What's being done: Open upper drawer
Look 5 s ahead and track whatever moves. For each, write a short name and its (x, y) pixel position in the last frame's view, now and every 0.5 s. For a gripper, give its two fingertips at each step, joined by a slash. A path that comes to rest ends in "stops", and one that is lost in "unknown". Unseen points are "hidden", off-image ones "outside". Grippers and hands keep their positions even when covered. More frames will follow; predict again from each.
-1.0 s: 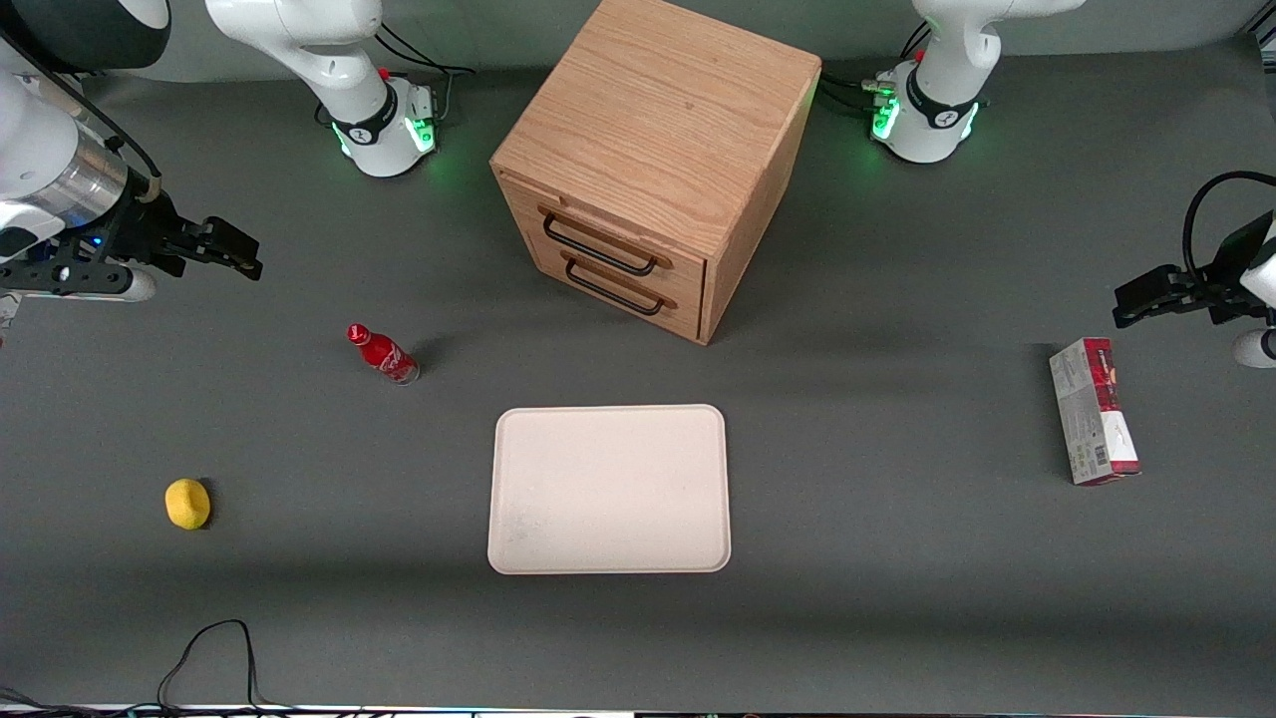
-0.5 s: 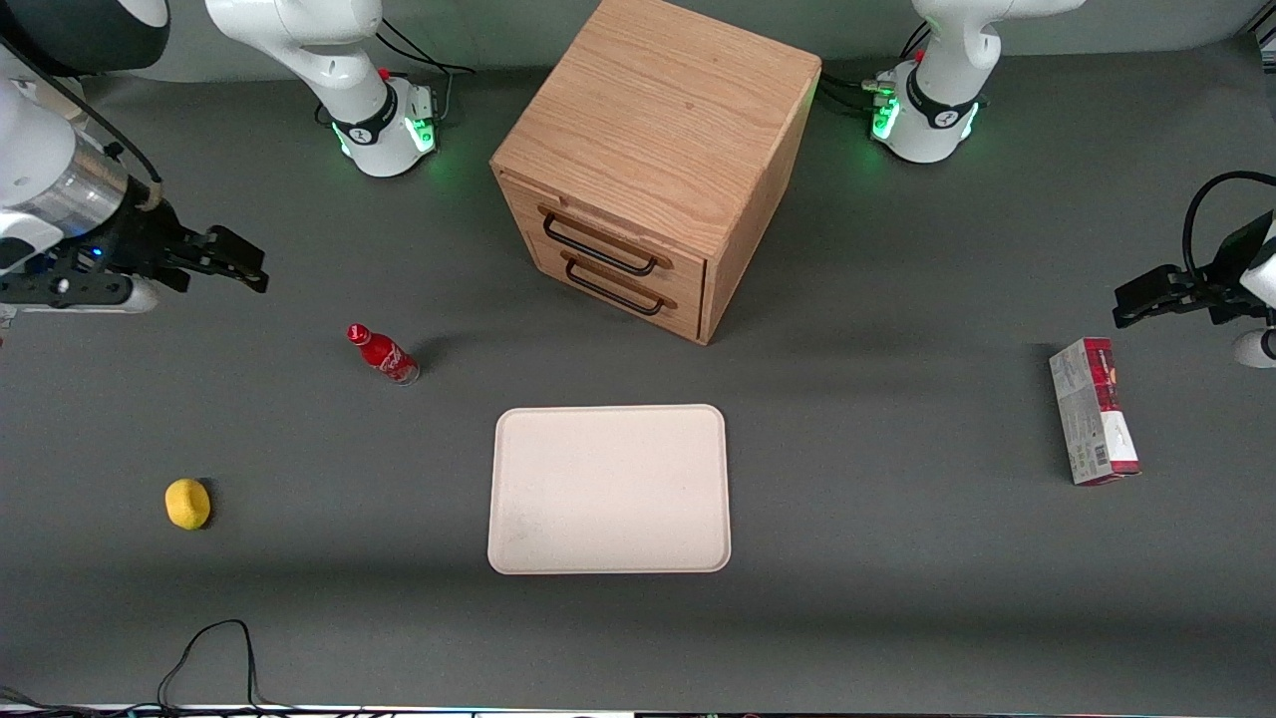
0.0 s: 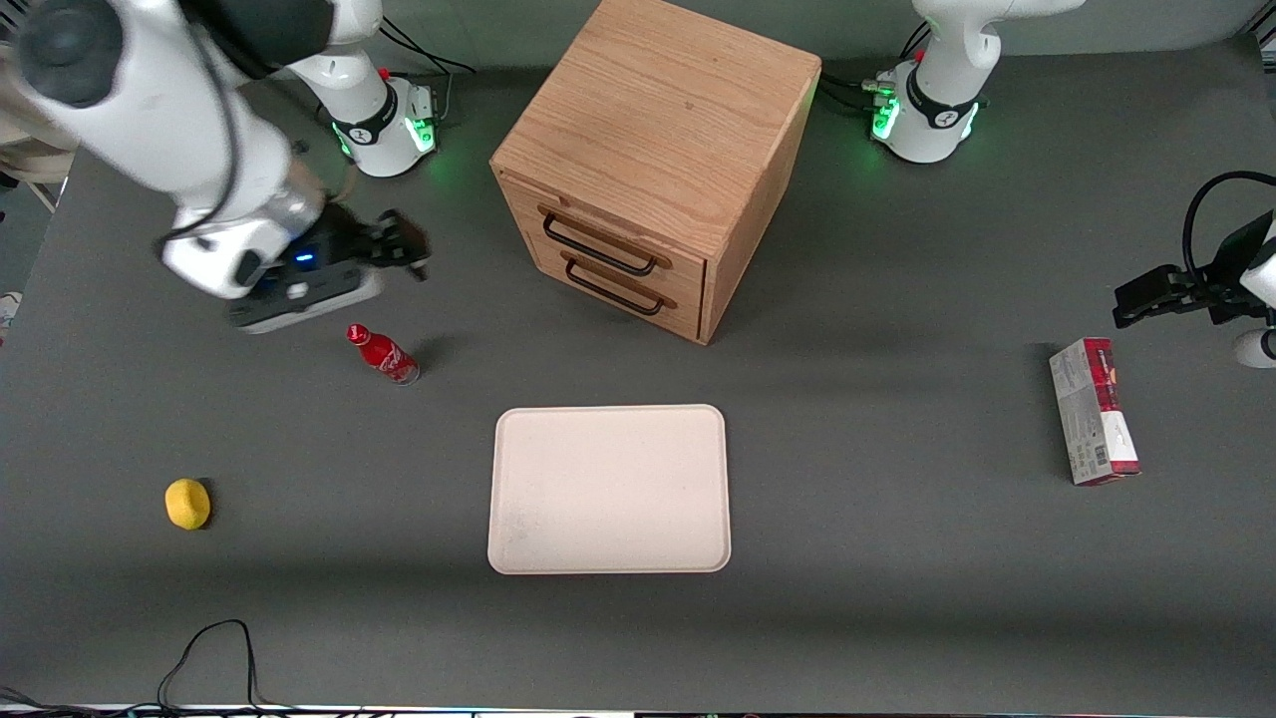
wooden upper drawer with black handle: (646, 168) (646, 168) (646, 168) (646, 168) (646, 168) (645, 171) (642, 177) (642, 177) (638, 184) (613, 225) (589, 266)
gripper: (350, 299)/(422, 274) (504, 240)/(557, 186) (545, 278)/(576, 217) (568, 287)/(593, 228) (574, 292)/(597, 233) (574, 294)/(597, 235) (569, 302)/(592, 243) (558, 307)/(581, 247) (559, 325)/(580, 267) (550, 353)/(573, 295) (509, 408)/(536, 350)

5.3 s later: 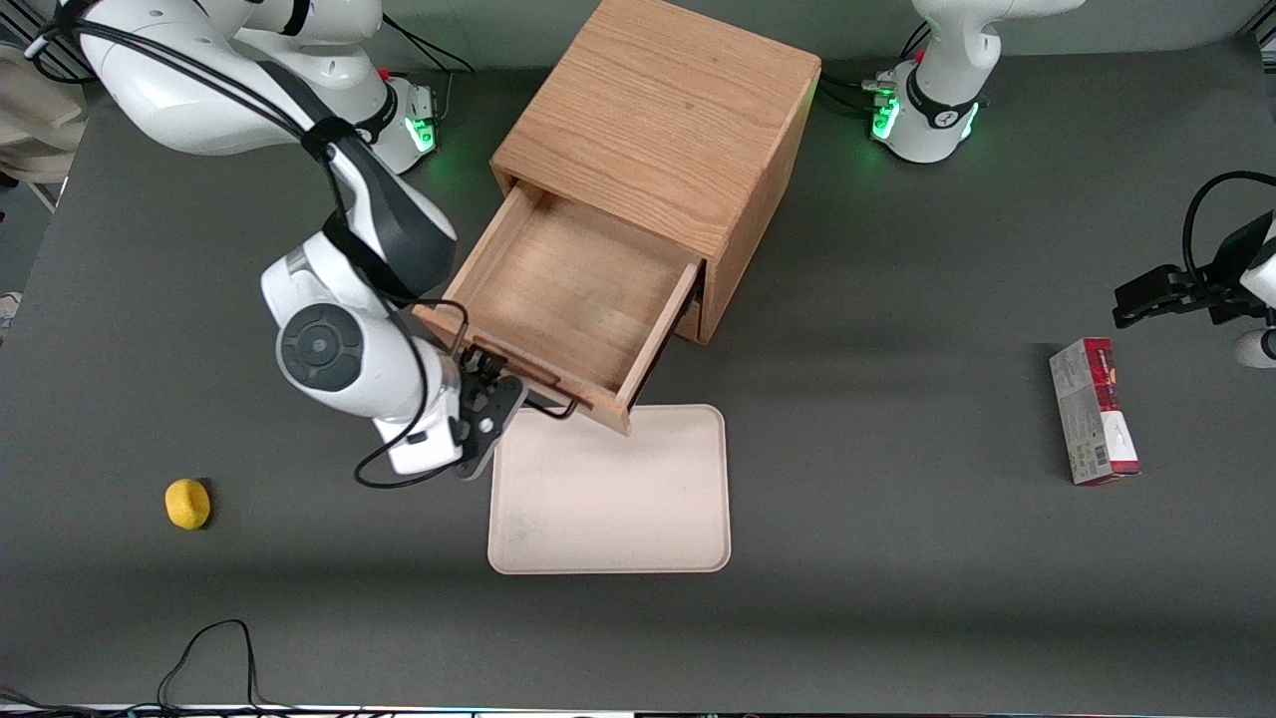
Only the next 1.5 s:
wooden upper drawer with black handle: (572, 293) (556, 319) stops
gripper: (464, 444)/(498, 388) (434, 465)/(474, 408) (348, 473)/(401, 417) (202, 400)/(273, 375)

